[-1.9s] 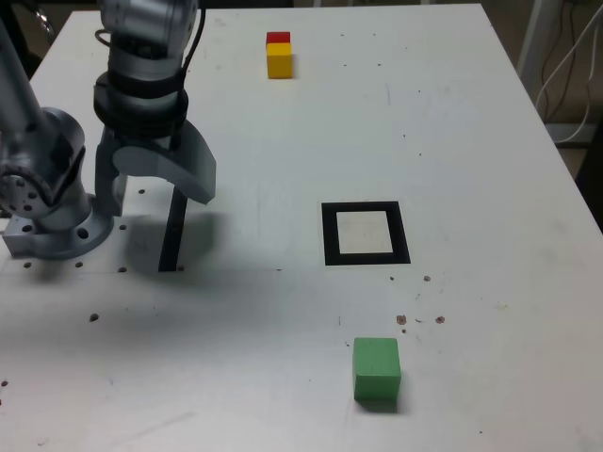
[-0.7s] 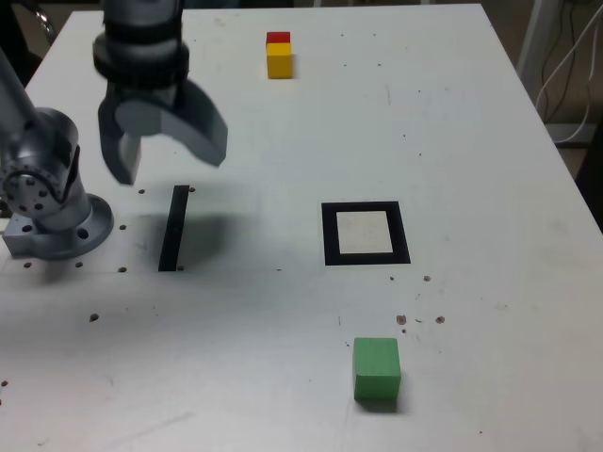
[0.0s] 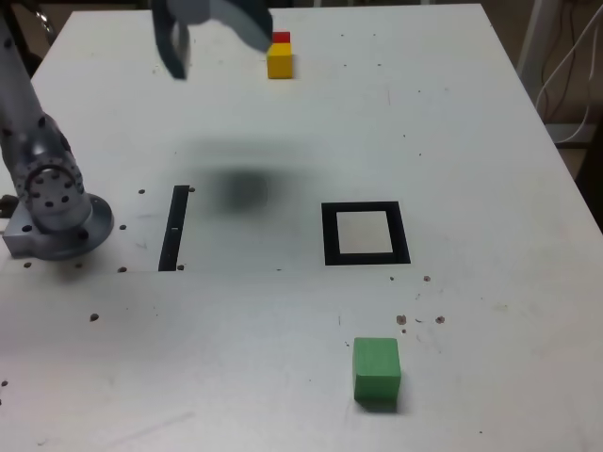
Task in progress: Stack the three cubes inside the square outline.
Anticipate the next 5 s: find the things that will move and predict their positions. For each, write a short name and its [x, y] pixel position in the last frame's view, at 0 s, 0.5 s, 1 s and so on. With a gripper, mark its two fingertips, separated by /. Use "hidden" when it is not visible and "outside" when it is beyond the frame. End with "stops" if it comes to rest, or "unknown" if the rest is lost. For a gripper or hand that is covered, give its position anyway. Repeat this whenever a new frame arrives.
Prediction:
red cube: [279, 49] [279, 49] [279, 49] [279, 49] [279, 49] [279, 49] [278, 50] [277, 49] [281, 37] [305, 21] [331, 46]
gripper: [272, 73]/[190, 66] [285, 22]/[212, 15] [290, 5]/outside [302, 18]/[246, 9] [303, 39]/[252, 29] [303, 55]/[257, 45] [291, 56]/[261, 50] [280, 53]/[263, 50] [278, 43]/[269, 42] [302, 12]/[296, 12] [328, 44]/[321, 43]

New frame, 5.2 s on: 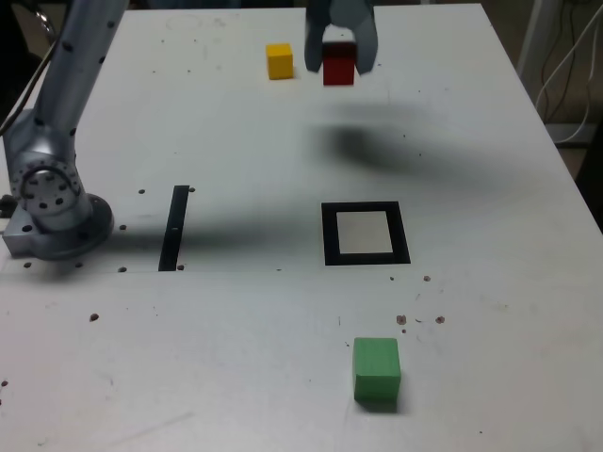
red cube: [339, 63] [356, 154] [361, 195] [363, 215] stops
gripper: [334, 70]/[326, 68] [343, 158]/[335, 156] [352, 202]/[343, 200] [392, 221]/[345, 211] [416, 224]/[340, 207] [386, 124]/[311, 114] [325, 33]/[257, 29] [290, 31]/[230, 24] [304, 65]/[252, 54] [294, 73]/[259, 66] [280, 75]/[262, 71]

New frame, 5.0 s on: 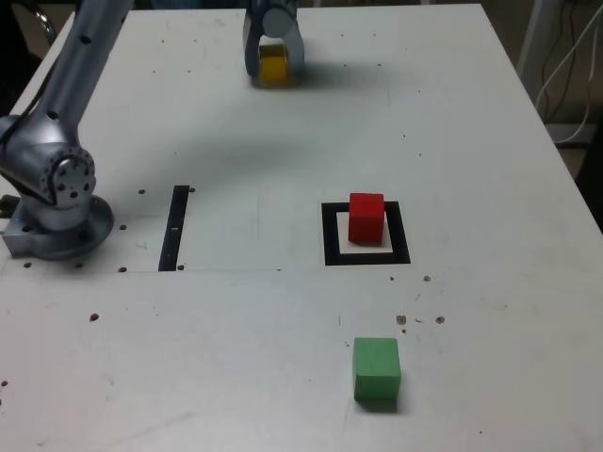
yellow cube: [273, 62] [297, 79] [321, 96] [342, 119] [349, 169] [360, 180] [364, 186] [367, 192] hidden hidden hidden
gripper: [280, 75]/[262, 72] [295, 55]/[280, 52] [328, 80]/[309, 77] [348, 136]/[327, 131] [353, 189]/[331, 182] [366, 204]/[344, 196] [375, 209]/[345, 198] [404, 220]/[347, 198] [419, 221]/[340, 191] [416, 215]/[327, 187] [420, 303]/[310, 273]

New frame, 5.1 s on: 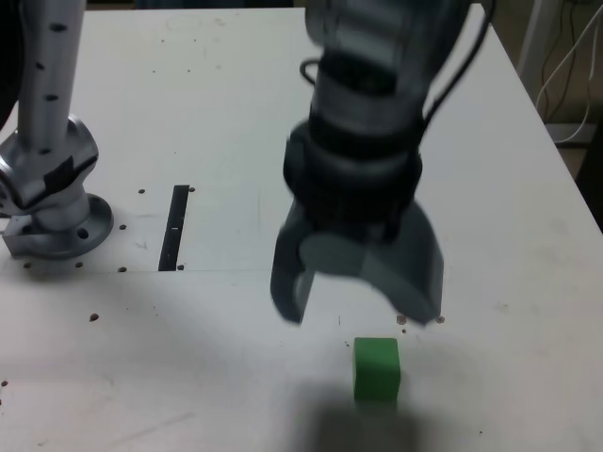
green cube: [377, 369] [377, 369] [377, 369] [376, 369] [373, 361] [379, 314] [381, 247] [375, 179] [370, 156] [368, 160] [370, 163]
gripper: [419, 332]/[306, 299] [401, 399]/[298, 361] [418, 401]/[331, 365] [382, 374]/[347, 361] [359, 370]/[349, 367] [365, 327]/[360, 326] [379, 222]/[374, 220] [364, 162]/[361, 161] [360, 163]/[356, 162] [389, 185]/[354, 170] [432, 184]/[348, 151]

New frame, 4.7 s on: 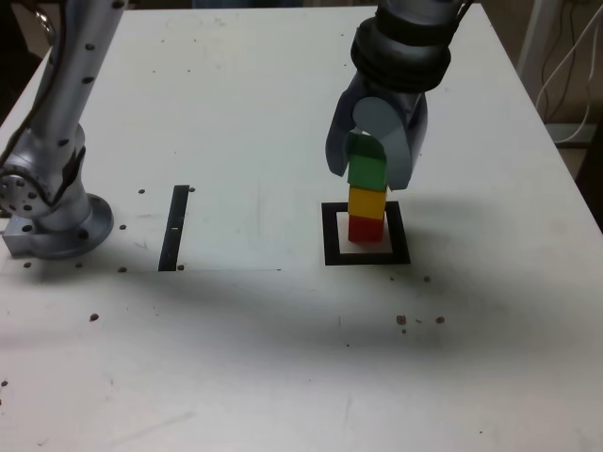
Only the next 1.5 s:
gripper: [422, 196]/[351, 165] [428, 169]/[342, 139] [339, 125]/[245, 103] [275, 186]/[188, 172]

